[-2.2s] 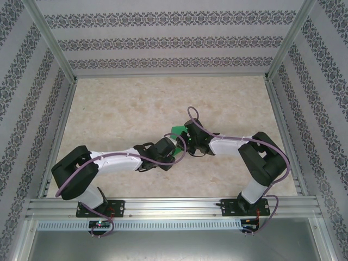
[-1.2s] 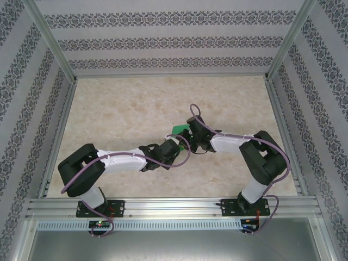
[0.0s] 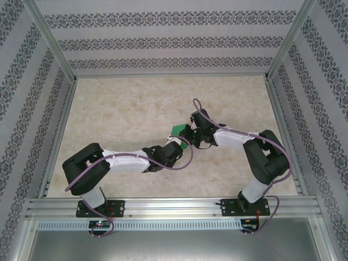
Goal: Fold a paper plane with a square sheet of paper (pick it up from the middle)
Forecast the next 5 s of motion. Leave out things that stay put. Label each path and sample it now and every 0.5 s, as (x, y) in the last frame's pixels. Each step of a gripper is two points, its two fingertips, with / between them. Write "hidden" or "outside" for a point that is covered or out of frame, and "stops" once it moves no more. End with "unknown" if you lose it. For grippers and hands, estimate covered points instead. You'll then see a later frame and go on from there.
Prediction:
robot's left gripper: (167, 153)/(170, 155) (169, 154)/(169, 154) (163, 155)/(163, 155) (165, 154)/(166, 154) (166, 154)/(166, 154) (166, 152)/(168, 152) (164, 150)/(168, 150) (164, 149)/(169, 150) (164, 151)/(169, 153) (164, 150)/(167, 152) (163, 150)/(166, 151)
robot's right gripper: (178, 139)/(179, 140) (177, 138)/(180, 140) (182, 128)/(187, 131) (170, 142)/(172, 143) (167, 140)/(169, 141) (168, 138)/(170, 139) stops

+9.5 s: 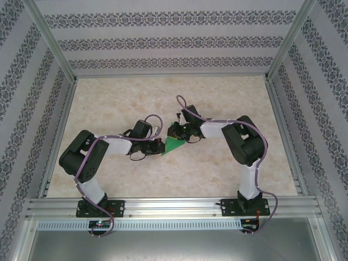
robot's left gripper: (165, 150)/(165, 150) (167, 150)/(167, 150) (164, 150)/(166, 149) (166, 145)/(168, 144) (167, 146)/(167, 146) (166, 147)/(166, 147) (165, 147)/(165, 146) (163, 147)/(165, 146) (166, 137)/(167, 137) (167, 146)/(167, 146) (165, 150)/(165, 150)
robot's right gripper: (167, 135)/(169, 136) (167, 134)/(169, 135) (167, 135)/(169, 136) (167, 135)/(169, 136) (166, 135)/(168, 136) (171, 126)/(174, 128) (165, 133)/(166, 133) stops

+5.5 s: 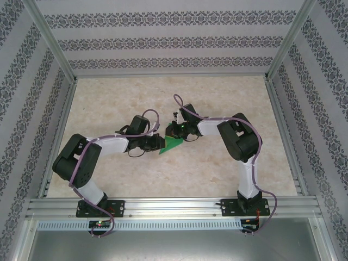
robot's left gripper: (165, 147)/(166, 146) (164, 151)/(165, 151) (161, 153)/(162, 153) (157, 158)/(157, 158) (168, 141)/(168, 141) (167, 145)/(167, 145) stops
robot's right gripper: (165, 135)/(166, 135) (165, 135)/(166, 135) (165, 135)/(166, 136) (165, 135)/(166, 136) (165, 135)/(166, 136) (165, 135)/(166, 135) (171, 129)/(173, 129) (168, 137)/(169, 137) (177, 129)/(178, 129) (184, 123)/(185, 124) (173, 126)/(174, 127)

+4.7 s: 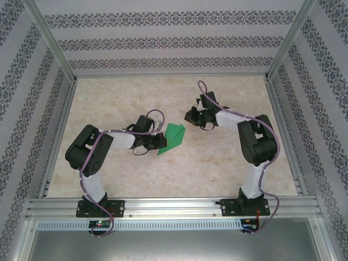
robot's left gripper: (166, 146)/(167, 146) (166, 146)/(167, 146) (164, 150)/(164, 150) (159, 159)/(159, 159) (154, 156)/(155, 156) (159, 142)/(162, 141) (158, 144)/(162, 143) (158, 144)/(162, 143) (160, 145)/(164, 144) (163, 146)/(166, 145) (164, 148)/(167, 147)
robot's right gripper: (185, 120)/(186, 120) (169, 134)/(170, 135) (169, 135)/(169, 135) (169, 135)/(169, 135) (168, 133)/(170, 134) (178, 135)/(183, 138) (175, 140)/(180, 143) (176, 141)/(181, 144) (174, 140)/(178, 143) (173, 137)/(177, 140) (171, 136)/(175, 139)

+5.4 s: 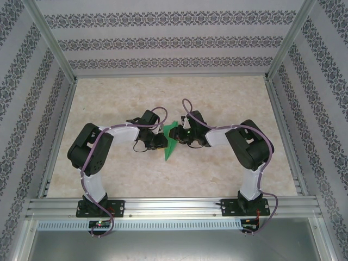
green folded paper: (171, 138) (173, 135) (187, 128) (193, 146) (176, 152) (172, 151) (173, 151) stops
robot's left gripper: (164, 148)/(166, 147) (162, 147)/(166, 146) (143, 130)/(149, 128) (127, 133)/(134, 130) (125, 135)/(132, 132) (138, 140)/(145, 137) (150, 149)/(157, 147) (155, 152)/(162, 150) (162, 153)/(169, 149) (164, 154)/(171, 150) (166, 154)/(172, 150)
robot's right gripper: (168, 136)/(171, 138) (170, 138)/(170, 138) (191, 124)/(191, 124) (190, 142)/(191, 142) (166, 152)/(175, 148) (178, 144)/(182, 144) (175, 150)/(177, 150) (181, 153)/(183, 154) stops

